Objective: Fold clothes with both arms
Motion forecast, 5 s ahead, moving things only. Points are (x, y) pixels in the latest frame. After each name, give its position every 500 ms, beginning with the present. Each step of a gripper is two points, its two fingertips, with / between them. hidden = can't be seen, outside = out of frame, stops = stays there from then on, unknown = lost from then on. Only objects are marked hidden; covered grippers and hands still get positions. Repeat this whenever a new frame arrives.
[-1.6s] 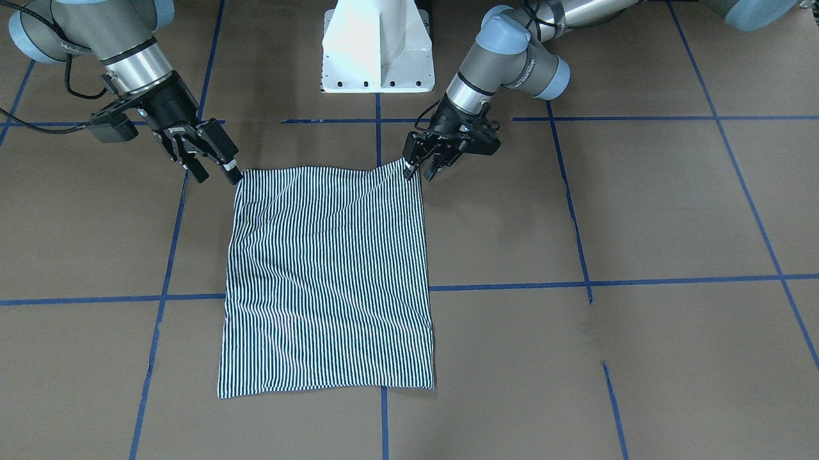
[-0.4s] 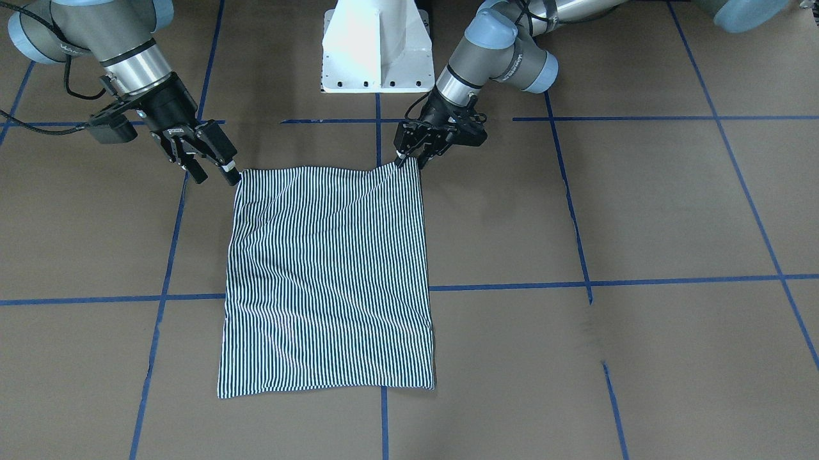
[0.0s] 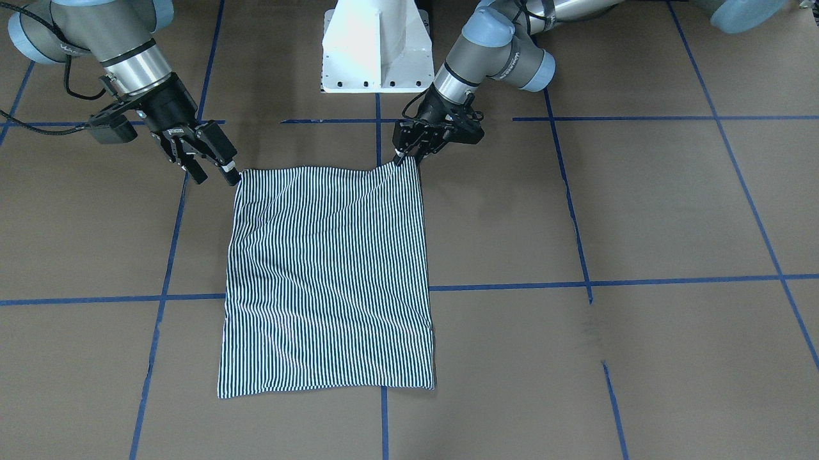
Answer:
robot's left gripper: (413, 166)/(396, 165) (410, 166)/(397, 166) (409, 167)/(399, 167) (404, 168)/(403, 168) (400, 163)/(399, 163) stops
robot's right gripper: (236, 187)/(204, 186) (235, 187)/(204, 186) (236, 187)/(204, 186) (251, 188)/(223, 183) (300, 185)/(273, 172) (308, 190)/(282, 176) (303, 194)/(277, 180) (300, 195)/(274, 181) (299, 199)/(274, 184) stops

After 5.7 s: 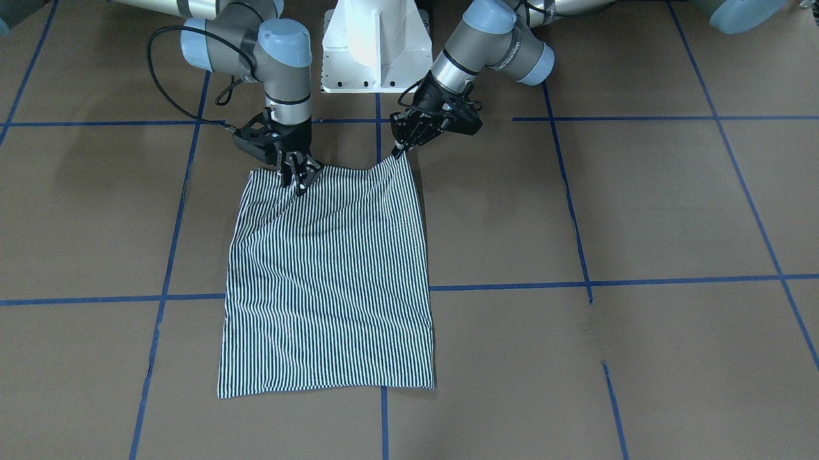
black-and-white striped garment: (329, 275) (330, 274) (344, 234) (366, 176) (366, 191) (364, 203) (362, 216) (362, 220) stops
robot's left gripper: (396, 158)/(395, 158) (394, 150)/(393, 150) (400, 85)/(399, 85) (416, 63)/(415, 63) (430, 128)/(429, 128) (429, 195)/(428, 195) (432, 235)/(430, 235) (436, 246)/(435, 246) (449, 247)/(428, 248) (483, 247)/(437, 241) (487, 247)/(441, 239)
robot's right gripper: (298, 195)/(294, 193) (300, 189)/(300, 188) (301, 132)/(301, 132) (300, 101)/(300, 101) (315, 138)/(314, 137) (321, 186)/(321, 185) (320, 230)/(319, 229) (317, 262)/(317, 262) (322, 272)/(306, 264) (329, 247)/(285, 236) (345, 170)/(299, 165)

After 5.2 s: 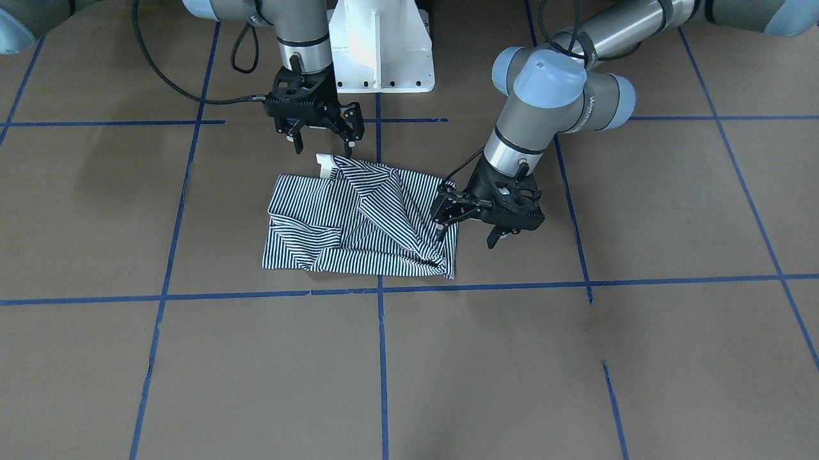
black-and-white striped garment: (362, 222) (362, 222) (362, 222) (360, 226) (357, 231) (354, 237) (352, 239) stops
robot's left gripper: (487, 246)/(441, 239) (486, 244)/(440, 236) (488, 241)/(442, 233) (489, 241)/(443, 233) (489, 238)/(443, 230) (490, 236)/(443, 228) (490, 236)/(443, 228) (488, 234)/(441, 226) (494, 235)/(448, 227) (506, 240)/(460, 230) (511, 241)/(464, 232)
robot's right gripper: (348, 158)/(303, 155) (346, 156)/(310, 155) (345, 163)/(310, 161) (348, 173)/(321, 172) (331, 190)/(327, 190) (307, 212)/(303, 211) (296, 230)/(290, 229) (310, 231)/(264, 228) (317, 218)/(265, 220) (357, 197)/(309, 203) (381, 185)/(339, 200)

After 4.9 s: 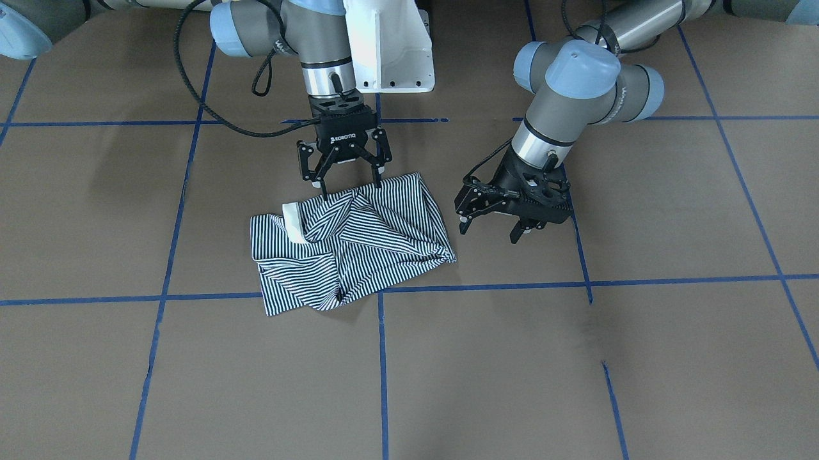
robot's right gripper: (380, 187)/(334, 201) (365, 191)/(336, 207) (364, 197)/(341, 212) (366, 200)/(345, 214) (368, 199)/(348, 213) (360, 203)/(346, 214) (345, 219)/(344, 219) (335, 249)/(335, 249) (335, 302)/(335, 302) (336, 307)/(329, 313) (358, 295)/(325, 325)

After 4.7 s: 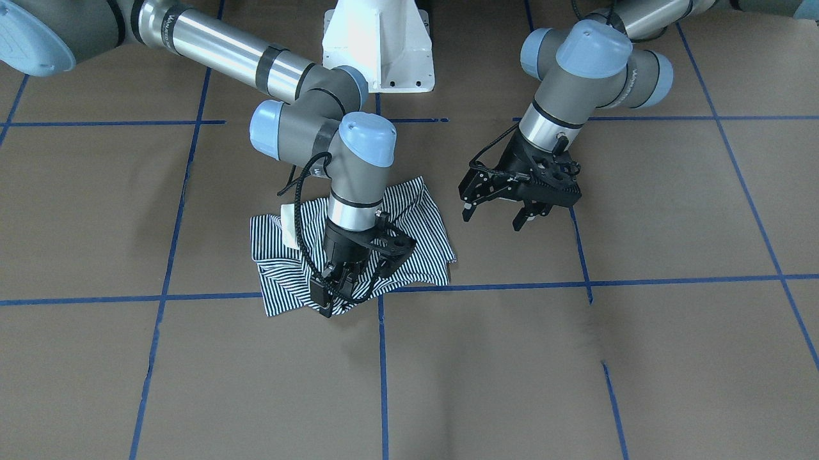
robot's left gripper: (513, 229)/(467, 219) (511, 221)/(465, 211) (552, 196)/(503, 183) (697, 220)/(637, 203) (800, 239)/(742, 226) outside outside outside outside outside outside
robot's right gripper: (346, 302)/(329, 318) (358, 290)/(315, 325) (284, 308)/(226, 341) (80, 331)/(6, 359) outside outside outside outside outside stops

